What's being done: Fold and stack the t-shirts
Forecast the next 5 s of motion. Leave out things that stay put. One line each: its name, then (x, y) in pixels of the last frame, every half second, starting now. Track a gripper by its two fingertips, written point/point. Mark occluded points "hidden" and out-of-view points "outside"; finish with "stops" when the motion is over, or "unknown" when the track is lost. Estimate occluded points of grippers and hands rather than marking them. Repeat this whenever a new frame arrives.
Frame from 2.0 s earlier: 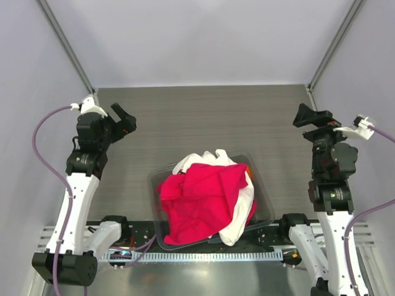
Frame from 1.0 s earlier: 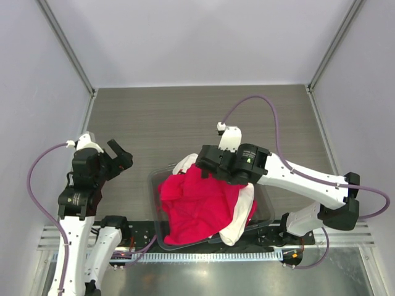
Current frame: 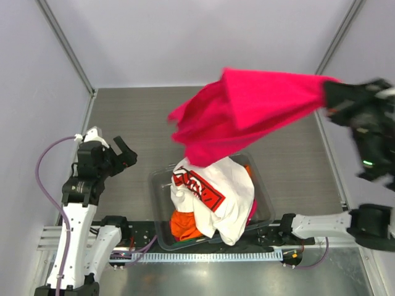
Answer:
red t-shirt: (241, 111) (333, 157) (265, 169) (276, 170) (281, 168) stops
robot's left gripper: (116, 164)/(136, 154) (158, 148)/(178, 145) (167, 145)/(186, 144) (164, 150)/(183, 149) (167, 151)/(185, 145) (196, 139)/(210, 131) (226, 129)/(236, 119) (209, 141)/(232, 139) (153, 141)/(179, 142) (179, 153)/(198, 160) (192, 160)/(209, 166)
robot's right gripper: (318, 80)/(319, 80) (268, 105)/(269, 105) (269, 101)/(270, 101) (301, 89)/(315, 81) (234, 87)/(256, 79) (186, 87)/(215, 81) (183, 74)/(217, 78) (168, 84)/(199, 81) (251, 126)/(276, 132) (253, 148)/(277, 154) (254, 150)/(278, 156)

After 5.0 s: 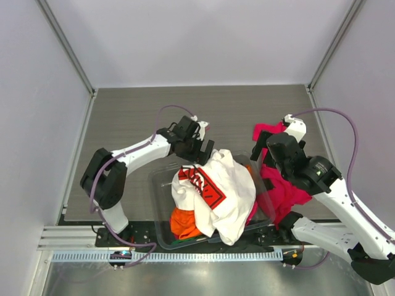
red t-shirt: (281, 168) (281, 168) (281, 166) (282, 165) (282, 165) (282, 165) (282, 165) (282, 165) (282, 165) (238, 160) (170, 149)
clear plastic bin of clothes: (211, 200) (212, 200) (217, 185) (156, 135) (148, 132) (138, 131) (106, 128) (94, 129) stops
robot's left gripper: (192, 159)/(210, 165) (194, 163)/(210, 170) (192, 162)/(194, 163) (107, 135)/(127, 132) (163, 114)/(186, 114) (191, 135)/(209, 134) (145, 122)/(162, 115) (124, 134)/(144, 128) (139, 158)/(160, 155) (141, 163)/(162, 159) (140, 161)/(161, 155)
robot's right gripper: (254, 150)/(278, 156) (253, 155)/(277, 160) (254, 159)/(278, 164) (247, 163)/(271, 167) (244, 163)/(267, 167) (248, 165)/(271, 170) (249, 166)/(272, 171) (259, 162)/(283, 169) (259, 162)/(268, 164) (226, 139)/(226, 139) (233, 162)/(256, 166)

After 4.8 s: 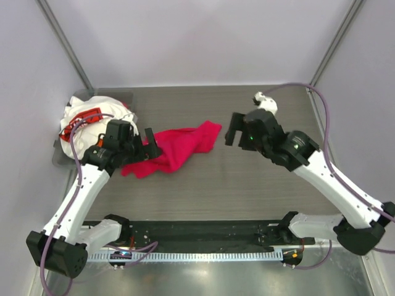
red t-shirt: (172, 149) (167, 149) (184, 153) (202, 157) (216, 160) (218, 159) (218, 159) (234, 133) (237, 131) (226, 152) (226, 152)
robot's left gripper: (140, 158)/(161, 152) (133, 166)/(154, 159) (112, 170)/(134, 161) (112, 171)/(134, 162) (114, 170)/(135, 161) (114, 170)/(135, 161) (114, 170)/(135, 161) (115, 170)/(137, 161) (139, 172)/(157, 165) (183, 192)/(200, 193) (197, 200)/(209, 202)
robot's right gripper: (225, 137)/(249, 141) (206, 159)/(227, 161) (159, 142)/(175, 141) (205, 153)/(205, 153) (209, 139)/(227, 139) (200, 129)/(213, 129) (207, 132)/(207, 132) (232, 91)/(232, 91) (278, 148)/(278, 148) (274, 156)/(274, 156) (274, 156)/(274, 156)

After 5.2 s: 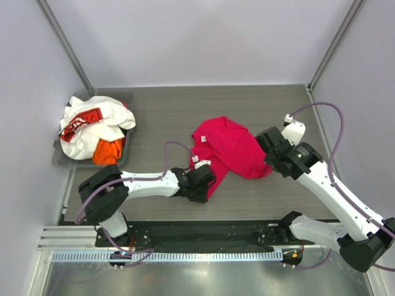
red t-shirt: (226, 152) (216, 147) (202, 157) (229, 162) (278, 179) (281, 182) (272, 186) (272, 186) (272, 186) (268, 182) (239, 159)
robot's left gripper: (204, 200)/(205, 200) (186, 127)/(186, 127) (105, 98)/(105, 98) (112, 88)/(112, 88) (145, 58)/(147, 59) (187, 127)/(200, 134) (216, 198)/(225, 206) (231, 218)/(240, 226) (241, 223)/(241, 223) (225, 177)/(225, 177) (165, 107)/(165, 108)
robot's right gripper: (274, 158)/(275, 158) (294, 113)/(294, 113) (355, 109)/(355, 109) (372, 128)/(372, 128) (386, 96)/(386, 96) (293, 91)/(293, 91) (310, 96)/(310, 96) (310, 101)/(310, 101) (309, 104)/(309, 104) (315, 103)/(315, 103) (349, 111)/(349, 111)

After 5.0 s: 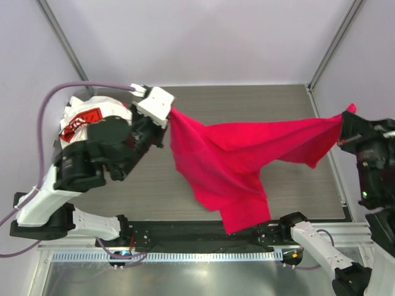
red t-shirt: (239, 159) (238, 162) (238, 168) (236, 166) (231, 164) (227, 162) (229, 149) (230, 143) stops
robot's left gripper: (169, 110)/(169, 110) (109, 86)/(109, 86) (159, 74)/(160, 74) (186, 59)/(188, 60) (164, 104)/(184, 104) (166, 129)/(185, 127) (173, 112)/(190, 109) (158, 102)/(176, 99) (154, 140)/(174, 136) (158, 186)/(174, 179) (176, 180)/(176, 180)
robot's right gripper: (345, 109)/(346, 109) (369, 127)/(369, 127) (366, 105)/(366, 105) (297, 96)/(300, 98) (279, 110)/(299, 120) (255, 141)/(273, 149) (257, 126)/(274, 134) (261, 120)/(278, 129) (265, 127)/(285, 139) (242, 174)/(261, 184) (242, 172)/(261, 182)

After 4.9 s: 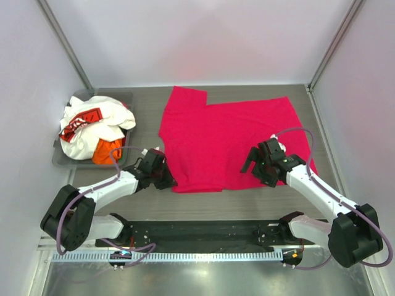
red t-shirt: (230, 143) (236, 137) (236, 137) (236, 137) (234, 139) (230, 144) (219, 153) (215, 155) (211, 151) (208, 149) (208, 149)
robot's left gripper: (175, 184)/(176, 183) (193, 133)/(208, 128) (167, 161)/(185, 157) (173, 168)/(186, 165) (183, 166)/(183, 166) (169, 191)/(169, 191) (151, 214)/(152, 213) (154, 215)/(155, 214) (155, 210)/(156, 210) stops
robot's right gripper: (242, 172)/(260, 182) (243, 170)/(262, 180) (243, 170)/(263, 180) (244, 171)/(263, 181) (245, 175)/(264, 185) (249, 168)/(269, 178) (273, 171)/(289, 187) (267, 180)/(282, 196) (252, 141)/(269, 151) (275, 156)/(291, 168) (278, 153)/(288, 163)

